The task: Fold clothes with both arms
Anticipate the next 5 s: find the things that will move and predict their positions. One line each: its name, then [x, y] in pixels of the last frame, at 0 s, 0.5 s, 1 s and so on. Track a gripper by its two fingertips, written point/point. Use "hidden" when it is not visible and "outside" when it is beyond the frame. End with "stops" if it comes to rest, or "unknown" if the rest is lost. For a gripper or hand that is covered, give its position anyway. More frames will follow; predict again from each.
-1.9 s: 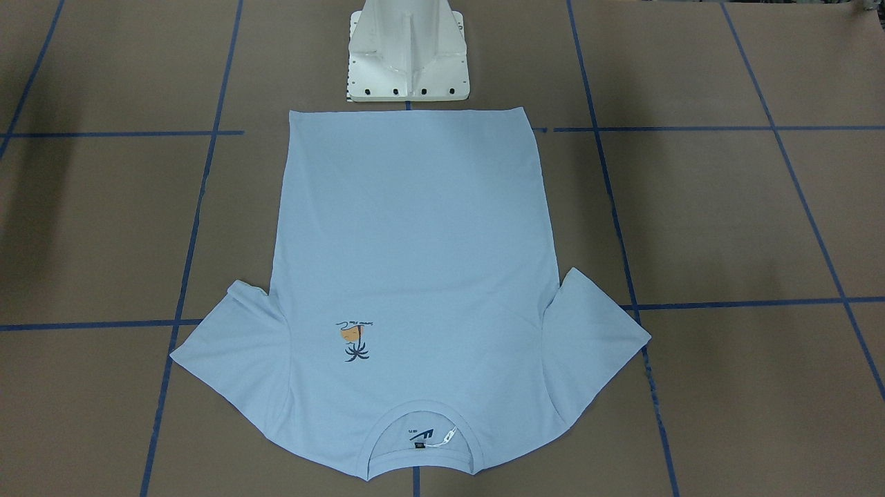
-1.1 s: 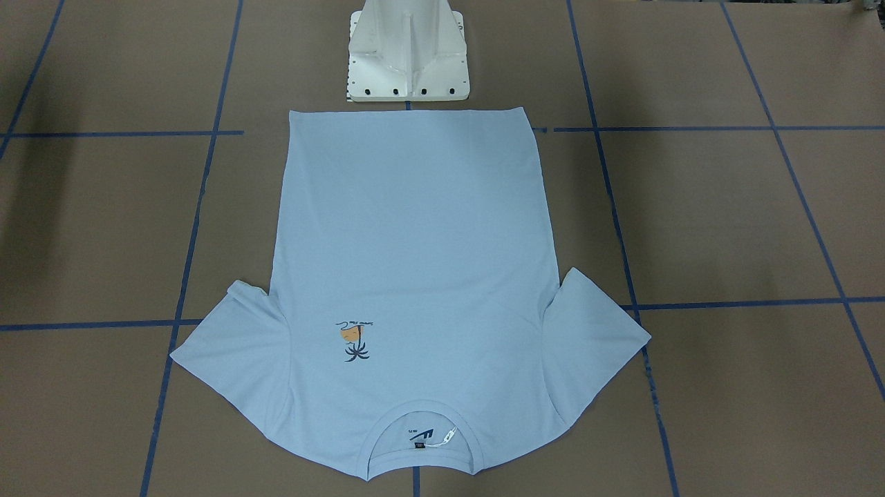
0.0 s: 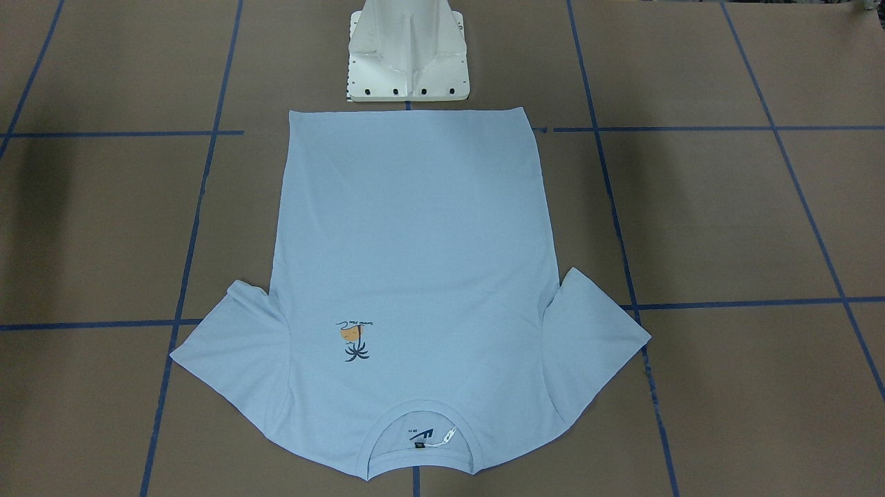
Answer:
robot's right gripper: outside [38, 311]/outside [164, 364]/[115, 373] [197, 359]/[158, 366] [198, 357]/[165, 363] [185, 362]/[185, 362] [220, 367]/[220, 367] [306, 349]/[305, 349] [339, 349]/[338, 349] [347, 355]/[346, 355] [366, 363]/[353, 357]

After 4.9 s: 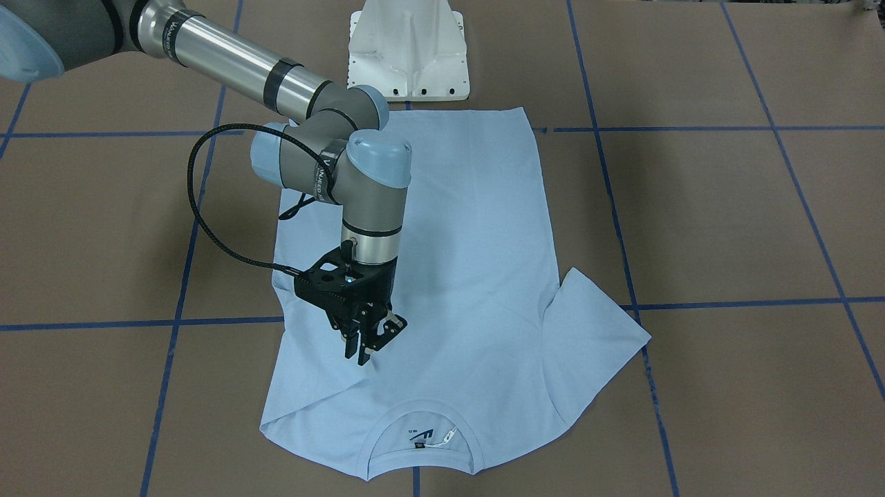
robot's left gripper: outside outside [880, 275]/[816, 255] [728, 301]/[690, 297] [669, 324]/[644, 325] [666, 337]/[641, 339] [659, 336]/[634, 338] [647, 332]/[623, 332] [634, 332]/[629, 332] [609, 334]/[608, 334] [554, 323]/[553, 323]
robot's right gripper: [358, 361]/[354, 358] [377, 371]/[331, 356] [260, 372]/[193, 370] [37, 349]/outside outside outside stops

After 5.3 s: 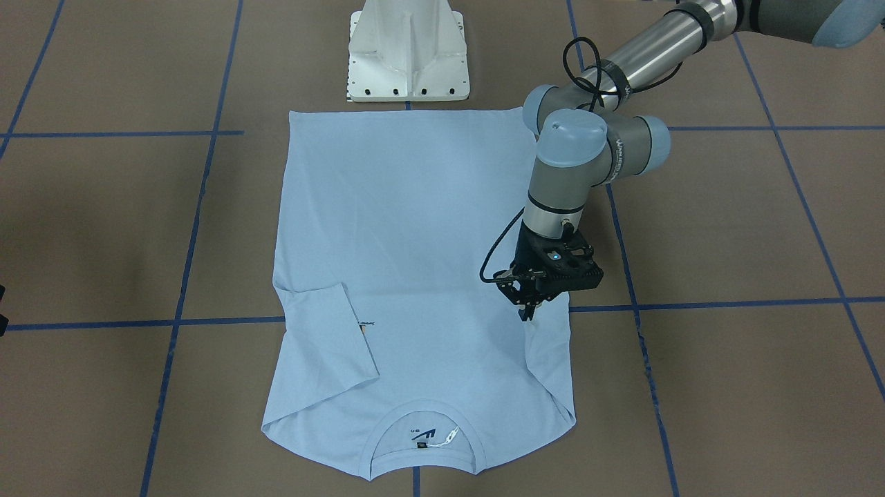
robot's left gripper: [526, 318]/[524, 318] [532, 319]/[513, 320] [542, 261]/[489, 254] [540, 187]/[492, 175] [536, 122]/[495, 115] [530, 105]/[503, 105] [523, 112]/[500, 114] [521, 115]/[505, 117] [514, 116]/[513, 116] [510, 112]/[509, 112] [508, 111]/[507, 111]
robot's right gripper: [2, 330]/outside [26, 324]/outside [118, 279]/[51, 290] [228, 176]/[178, 177] [280, 121]/[240, 122] [286, 112]/[246, 114] [287, 112]/[247, 114] [288, 111]/[247, 114] [288, 115]/[252, 116] [285, 113]/[260, 110] [301, 114]/[278, 112]

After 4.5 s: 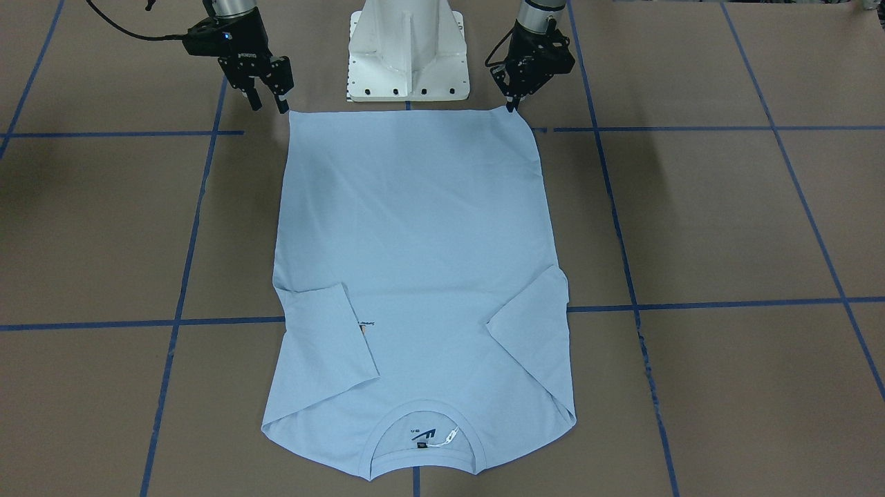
light blue T-shirt: [418, 294] [418, 294] [418, 294] [417, 293] [414, 283] [410, 272] [409, 265] [408, 258] [408, 257] [408, 274] [409, 287]
robot's left gripper: [510, 112]/[509, 112] [508, 111]/[507, 111] [509, 112]/[508, 112] [509, 112]/[508, 112] [509, 113]/[508, 113] [508, 95]/[507, 95] [511, 8]/[510, 8] [531, 38]/[530, 38] [557, 172]/[556, 172] [548, 270]/[547, 270] [548, 324]/[547, 324]
robot's right gripper: [285, 114]/[259, 111] [299, 113]/[275, 111] [309, 120]/[289, 119] [303, 122]/[287, 121] [293, 122]/[293, 122] [284, 97]/[283, 97] [260, 31]/[259, 31] [254, 58]/[252, 58] [246, 165]/[245, 165] [243, 296]/[242, 296] [247, 348]/[246, 347]

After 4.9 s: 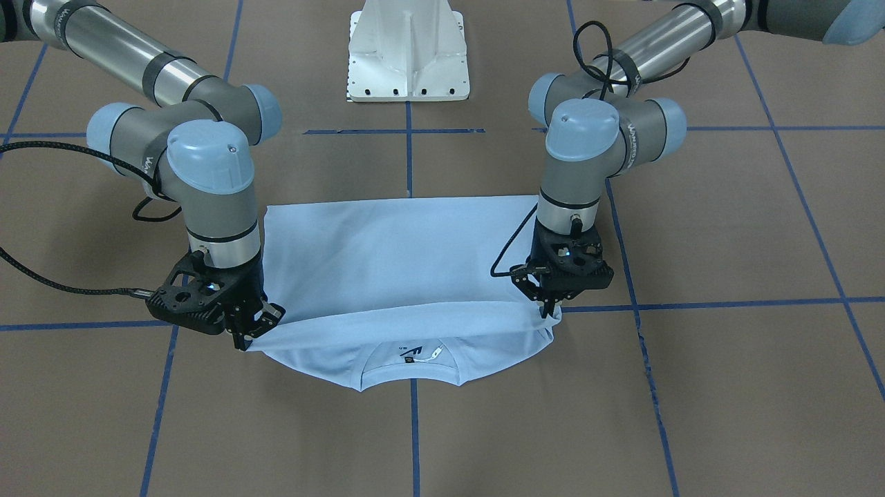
light blue T-shirt: [408, 287] [411, 288] [414, 289] [416, 290] [416, 290] [416, 290] [416, 290] [416, 290] [434, 298] [469, 313] [508, 348]
robot's left gripper: [545, 315]/[544, 315] [554, 339]/[553, 339] [560, 341]/[550, 341] [588, 288]/[539, 279] [586, 213]/[541, 205] [558, 203]/[529, 200] [549, 210]/[524, 207] [544, 213]/[531, 212] [545, 216]/[544, 216] [616, 285]/[615, 285] [669, 408]/[668, 408]
robot's right gripper: [246, 345]/[244, 345] [263, 340]/[262, 340] [277, 338]/[264, 335] [272, 337]/[219, 332] [267, 336]/[207, 331] stops

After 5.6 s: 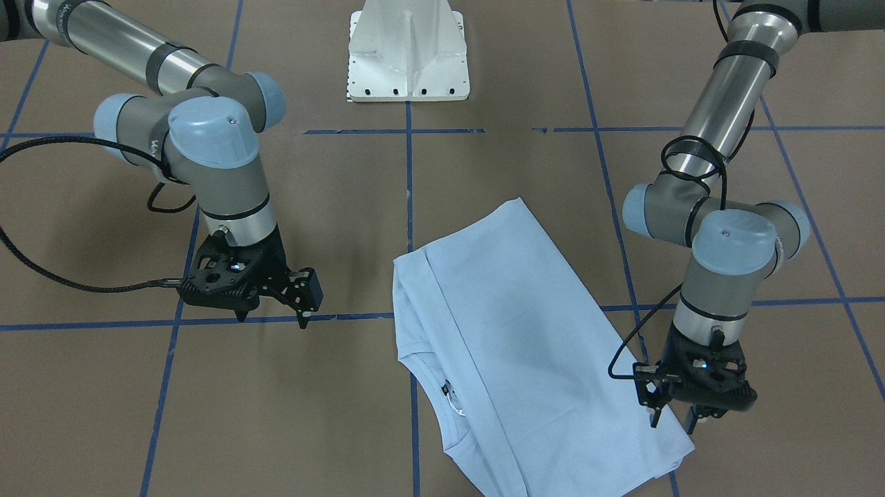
robot's left gripper: [685, 432]/[656, 426] [681, 405]/[620, 390] [674, 400]/[615, 385] stops
robot's right gripper: [303, 324]/[246, 318] [381, 331]/[342, 323] [412, 329]/[386, 324] [409, 322]/[390, 318] [407, 319]/[393, 317] [398, 317]/[398, 317] [403, 318]/[391, 316] [408, 320]/[382, 315] [408, 320]/[384, 315] [410, 317]/[388, 313] [408, 316]/[391, 312]

